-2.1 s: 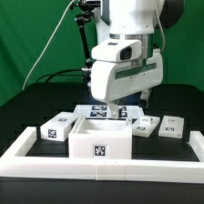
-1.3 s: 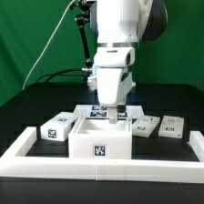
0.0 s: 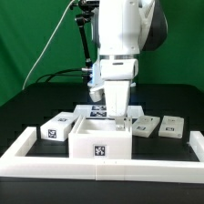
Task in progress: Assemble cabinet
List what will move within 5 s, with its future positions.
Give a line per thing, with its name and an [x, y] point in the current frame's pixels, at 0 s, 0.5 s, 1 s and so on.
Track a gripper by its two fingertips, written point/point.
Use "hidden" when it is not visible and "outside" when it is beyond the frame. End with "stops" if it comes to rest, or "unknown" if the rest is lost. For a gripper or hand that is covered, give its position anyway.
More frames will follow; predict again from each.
white cabinet body: [102, 139] [101, 137] [110, 139] [127, 142] [145, 144] [163, 147] [168, 147] [170, 148] stops
gripper: [119, 130]/[120, 125] [120, 128]/[120, 127] [121, 128]/[121, 127] [145, 133]/[145, 132] [149, 132]/[148, 132] [171, 134]/[171, 133] [178, 135]/[177, 134] [179, 137]/[174, 127] [177, 117]/[172, 108] [179, 119]/[177, 110] [173, 126]/[172, 116]

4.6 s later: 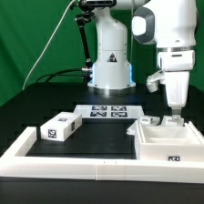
white cabinet door with handle: [171, 127] [171, 127] [171, 127] [172, 127] [172, 123] [172, 117] [171, 113] [172, 115] [172, 116] [173, 117] [175, 120]
gripper: [177, 120]/[176, 111] [171, 129]/[171, 118] [172, 129]/[171, 120] [172, 125]/[172, 124] [172, 122]/[172, 121] [171, 110]/[171, 110] [171, 110]/[170, 109] [171, 112]/[171, 111] [171, 113]/[170, 112] [172, 114]/[172, 113] [173, 116]/[172, 115]

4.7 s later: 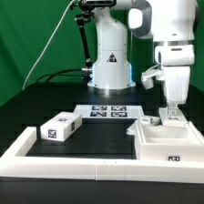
white cabinet door with handle: [173, 117] [176, 121] [177, 124] [180, 129] [182, 134] [182, 134] [180, 131] [179, 130] stops
gripper: [172, 114]/[172, 114] [174, 119]/[174, 118] [177, 122]/[176, 121] [177, 124]/[177, 123] [181, 133]/[180, 132] [181, 133]/[180, 132] [183, 137]/[178, 128] [173, 134]/[167, 121] [171, 128]/[167, 117] [159, 120]/[162, 110] [152, 112]/[157, 104]

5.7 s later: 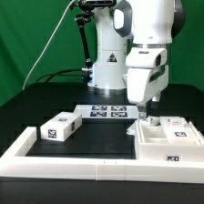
white cabinet door with handle: [144, 126] [144, 126] [145, 126] [144, 126] [143, 123] [143, 119] [143, 116] [145, 115] [147, 114] [150, 116] [150, 116]
gripper: [144, 118]/[154, 109] [140, 126]/[150, 116] [147, 126]/[152, 120] [149, 123]/[150, 123] [151, 121]/[152, 120] [148, 114]/[149, 113] [148, 114]/[148, 113] [147, 113]/[147, 113] [152, 112]/[152, 111] [155, 113]/[155, 113] [154, 114]/[154, 113]

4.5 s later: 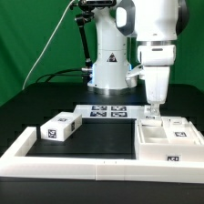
white cabinet door with handle: [179, 130] [179, 130] [179, 130] [179, 130] [179, 130] [179, 130] [180, 130] [182, 133] [183, 135] stops
white cabinet door with handle: [150, 116] [150, 116] [150, 117] [151, 118] [151, 119] [152, 123] [155, 129] [156, 132] [157, 134] stops
gripper: [155, 113]/[155, 113] [154, 114]/[154, 113] [155, 114]/[154, 113] [156, 117]/[156, 116] [156, 117]/[156, 116] [157, 120]/[157, 119] [160, 125]/[159, 125] [161, 130]/[161, 129] [162, 131]/[161, 130] [162, 129]/[161, 125] [168, 119]/[168, 112]

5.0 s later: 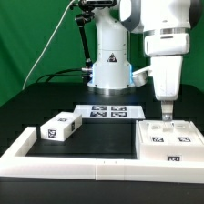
white cabinet body: [171, 148] [171, 148] [171, 148] [171, 148] [171, 148] [171, 148] [171, 148] [171, 148] [169, 147] [168, 145] [166, 143]
white cabinet door with handle: [182, 135] [182, 135] [182, 135] [182, 135] [182, 135] [182, 135] [182, 135] [182, 135] [181, 134] [180, 132] [178, 130]
white cabinet door with handle: [157, 135] [157, 135] [157, 135] [157, 135] [157, 135] [157, 135] [157, 135] [157, 135] [155, 134] [154, 133] [152, 131]
gripper: [168, 119]/[168, 112] [168, 104]/[175, 100] [167, 105]/[177, 101] [152, 108]/[176, 104] [148, 109]/[179, 104] [140, 117]/[174, 113] [139, 134]/[172, 130] [138, 134]/[172, 130] [139, 140]/[174, 136] [151, 140]/[167, 138] [156, 139]/[157, 138]

